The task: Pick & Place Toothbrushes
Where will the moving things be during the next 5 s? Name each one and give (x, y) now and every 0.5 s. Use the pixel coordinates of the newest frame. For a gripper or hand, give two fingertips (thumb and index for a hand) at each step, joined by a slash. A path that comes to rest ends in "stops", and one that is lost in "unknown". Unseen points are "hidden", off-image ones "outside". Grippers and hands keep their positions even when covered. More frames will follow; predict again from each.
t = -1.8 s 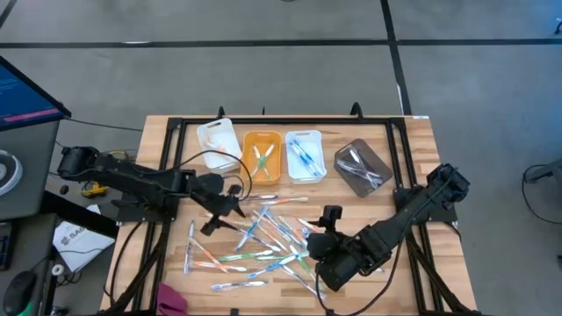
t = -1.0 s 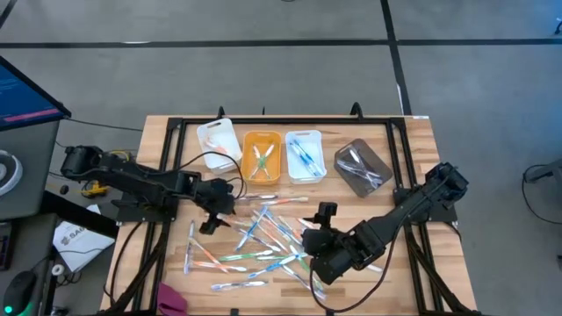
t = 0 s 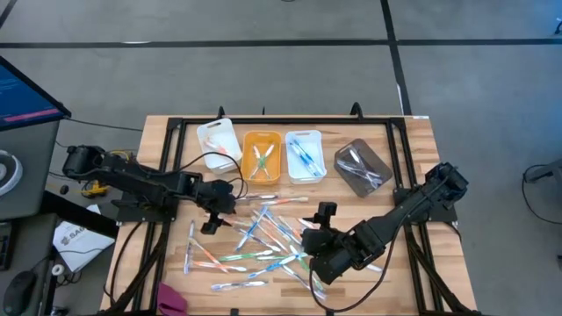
orange toothbrush: (228, 219) (228, 219) (228, 219) (229, 219) (231, 210) (228, 174) (220, 136) (220, 119) (216, 126) (218, 140) (218, 143)
human hand: outside outside outside outside outside outside outside outside (148, 314)/(143, 311) (175, 314)/(158, 309) (179, 312)/(167, 308)
robot's left gripper: (234, 214)/(230, 226) (230, 217)/(225, 228) (230, 216)/(226, 226) (228, 220)/(227, 221) (230, 218)/(230, 218) (229, 162)/(230, 162) (221, 125)/(221, 125) (219, 118)/(219, 118) (219, 124)/(219, 124) (218, 141)/(217, 142) (219, 143)/(218, 145)

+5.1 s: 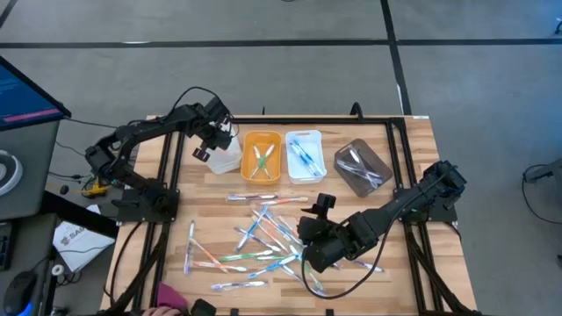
robot's left gripper: (219, 144)/(218, 145) (220, 142)/(217, 147) (224, 136)/(220, 143) (229, 142)/(226, 149) (231, 145)/(229, 153) (230, 153)/(232, 160) (223, 171)/(224, 178) (236, 184)/(234, 192) (233, 191)/(231, 199) (236, 201)/(233, 208) (236, 210)/(232, 217)
robot's right gripper: (297, 224)/(302, 210) (297, 224)/(302, 210) (298, 224)/(302, 210) (286, 225)/(291, 210) (270, 215)/(276, 201) (264, 203)/(270, 188) (313, 199)/(319, 186) (346, 225)/(348, 210) (365, 198)/(370, 184) (342, 217)/(347, 204) (329, 230)/(332, 216)

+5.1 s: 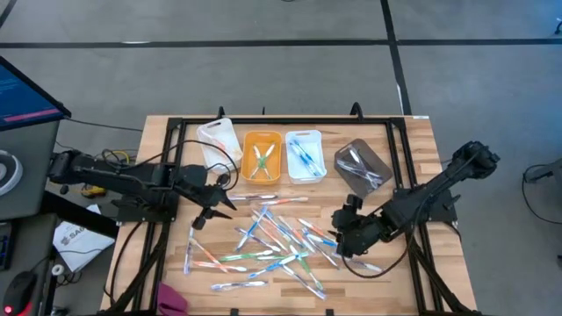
blue toothbrush: (331, 244) (331, 244) (331, 244) (331, 244) (331, 244) (331, 244) (331, 244) (330, 244) (329, 244) (326, 241) (325, 233)
robot's right gripper: (328, 232)/(331, 218) (329, 242)/(332, 229) (331, 252)/(333, 238) (331, 249)/(333, 236) (329, 246)/(332, 233) (327, 248)/(331, 235) (327, 249)/(330, 237) (326, 248)/(329, 236) (327, 247)/(330, 235) (328, 239)/(328, 238) (328, 234)/(328, 233)

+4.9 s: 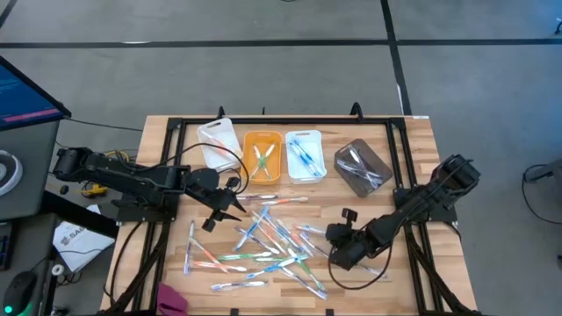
blue toothbrush: (325, 233) (322, 226) (316, 204) (311, 175) (306, 152) stops
robot's right gripper: (328, 235)/(329, 233) (323, 233)/(323, 232) (315, 190)/(315, 190) (306, 156)/(306, 155) (302, 155)/(303, 154) (308, 156)/(309, 155) (305, 159)/(312, 154) (305, 158)/(314, 150) (305, 172)/(312, 160) (319, 226)/(319, 210) (328, 239)/(328, 225)

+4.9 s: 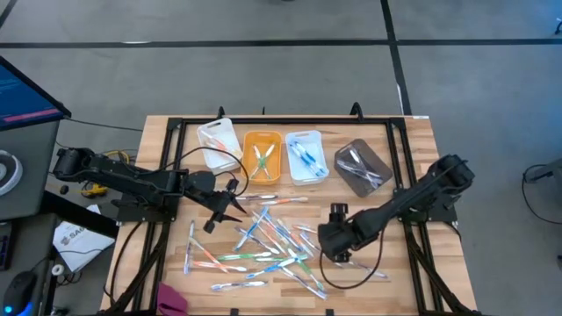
orange toothbrush: (320, 233) (320, 233) (321, 232) (326, 225) (324, 212) (308, 208) (292, 204) (283, 196) (280, 192) stops
robot's left gripper: (246, 214)/(242, 221) (246, 214)/(242, 221) (247, 213)/(243, 221) (248, 213)/(244, 220) (251, 211)/(247, 219) (262, 202)/(257, 217) (271, 191)/(267, 211) (270, 184)/(269, 204) (273, 183)/(272, 197) (273, 189)/(273, 192) (274, 191)/(274, 192)
robot's right gripper: (329, 239)/(329, 224) (328, 239)/(328, 225) (329, 235)/(329, 232) (339, 224)/(339, 224) (326, 215)/(326, 215) (299, 218)/(299, 218) (287, 203)/(287, 202) (282, 193)/(283, 193) (280, 194)/(280, 193) (279, 193)/(279, 193) (278, 197)/(280, 188)

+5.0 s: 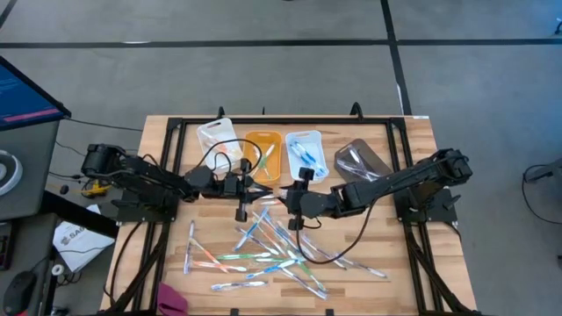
orange toothbrush: (278, 192) (271, 194) (255, 170) (235, 146) (232, 146) (229, 147) (226, 148) (226, 148) stops
robot's left gripper: (274, 191)/(274, 192) (267, 190)/(267, 190) (254, 169)/(254, 170) (235, 139)/(235, 140) (232, 141)/(232, 142) (227, 137)/(227, 138) (224, 143)/(224, 145) (225, 145)/(225, 147) (219, 146)/(219, 149) (219, 145)/(219, 153) (216, 141)/(216, 149)
robot's right gripper: (278, 197)/(280, 188) (303, 189)/(313, 173) (320, 198)/(331, 182) stops

